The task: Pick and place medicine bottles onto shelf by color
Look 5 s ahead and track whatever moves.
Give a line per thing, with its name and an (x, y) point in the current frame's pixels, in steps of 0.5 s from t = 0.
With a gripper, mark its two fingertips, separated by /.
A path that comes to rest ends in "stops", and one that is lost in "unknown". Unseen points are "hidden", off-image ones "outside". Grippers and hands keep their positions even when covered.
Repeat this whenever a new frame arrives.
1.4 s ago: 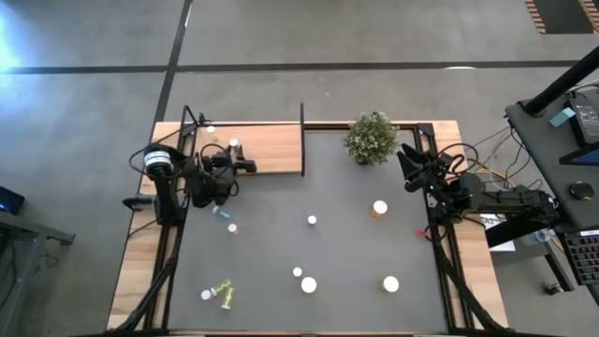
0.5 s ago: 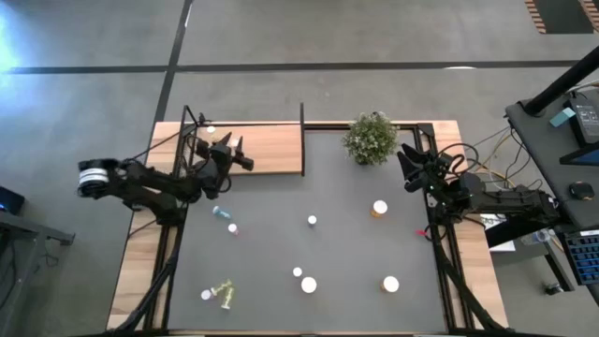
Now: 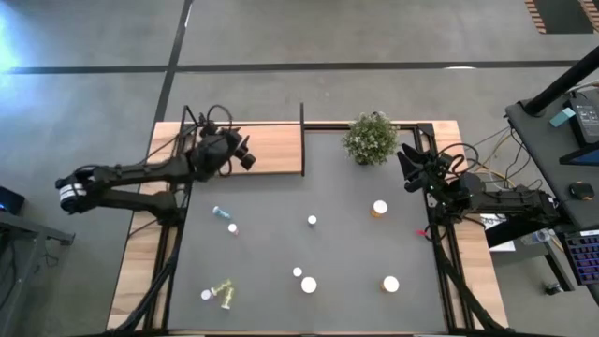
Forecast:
robot's left gripper: (239, 127)/(247, 133) (236, 136)/(243, 142) (230, 135)/(239, 143) (230, 139)/(239, 147) (233, 139)/(239, 144) (232, 141)/(237, 145) (232, 138)/(237, 143) (227, 130)/(232, 134) stops

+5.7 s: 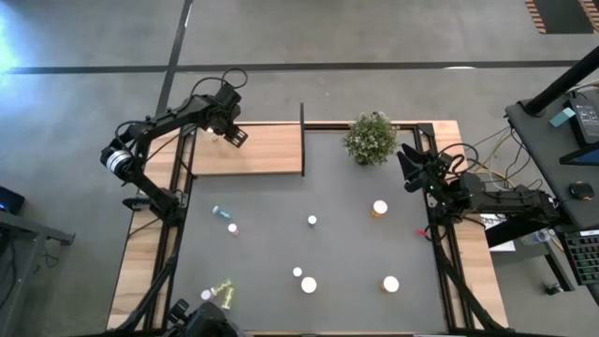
robot's left gripper: (226, 129)/(231, 133) (225, 128)/(232, 133) (224, 117)/(233, 123) (244, 139)/(252, 147) (252, 184)/(261, 189) (234, 218)/(245, 220) (230, 227)/(242, 229) (228, 228)/(239, 229) (232, 229)/(242, 231) (237, 226)/(243, 227) (254, 198)/(259, 200)

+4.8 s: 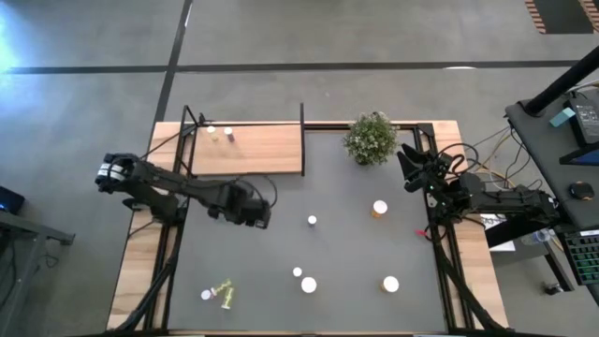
robot's left gripper: (247, 215)/(252, 217) (252, 171)/(256, 174) (243, 147)/(247, 150) (242, 140)/(246, 143) (244, 134)/(248, 137) (243, 132)/(247, 135) (243, 131)/(247, 134) (242, 133)/(246, 136) (243, 132)/(248, 135) (243, 125)/(248, 128) (241, 129)/(247, 133)

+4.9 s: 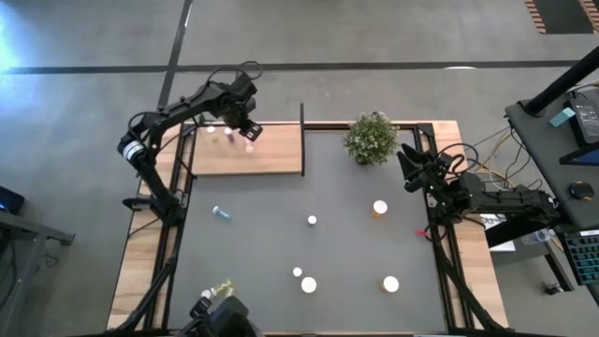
pink bottle with white cap: (249, 146) (252, 150) hidden hidden hidden hidden hidden hidden hidden (244, 216) (245, 219)
robot's left gripper: (242, 127)/(247, 131) (247, 132)/(252, 136) (249, 140)/(255, 143) (251, 147)/(261, 149) (249, 152)/(260, 150) (246, 152)/(255, 150) (251, 149)/(257, 148) (264, 152)/(269, 152) (260, 181)/(265, 179) (242, 214)/(248, 212) (243, 225)/(249, 224)

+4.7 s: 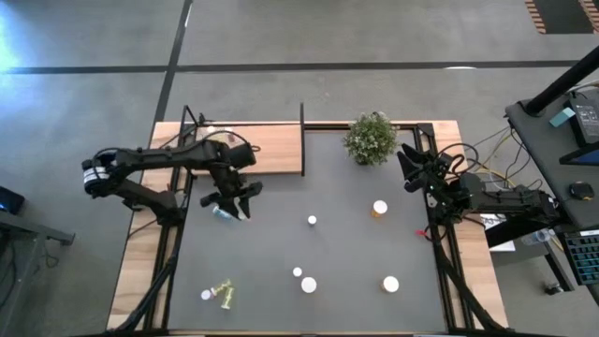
pink bottle with white cap: (244, 216) (246, 221) (247, 226) (248, 227) (248, 226) (248, 226) (248, 226) (248, 226) (247, 213) (245, 189) (245, 168)
robot's left gripper: (242, 219)/(248, 217) (245, 228)/(252, 227) (246, 230)/(252, 230) (246, 228)/(256, 228) (243, 220)/(254, 219) (243, 224)/(254, 223) (245, 225)/(255, 224) (246, 225)/(252, 224) (248, 217)/(254, 216) (243, 184)/(249, 184) (239, 160)/(244, 162)

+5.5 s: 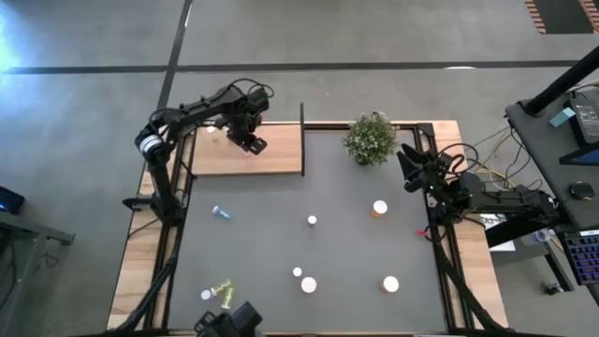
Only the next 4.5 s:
pink bottle with white cap: (245, 151) (244, 141) (245, 139) (246, 138) (247, 137) (247, 135) (247, 135) (247, 135) hidden (247, 135)
robot's left gripper: (242, 146)/(246, 149) (241, 135)/(244, 138) (242, 131)/(246, 134) (245, 130)/(249, 134) (245, 131)/(249, 136) (245, 129)/(251, 136) (246, 123)/(253, 131) (258, 118)/(266, 127) (249, 160)/(261, 164) (234, 206)/(246, 210)

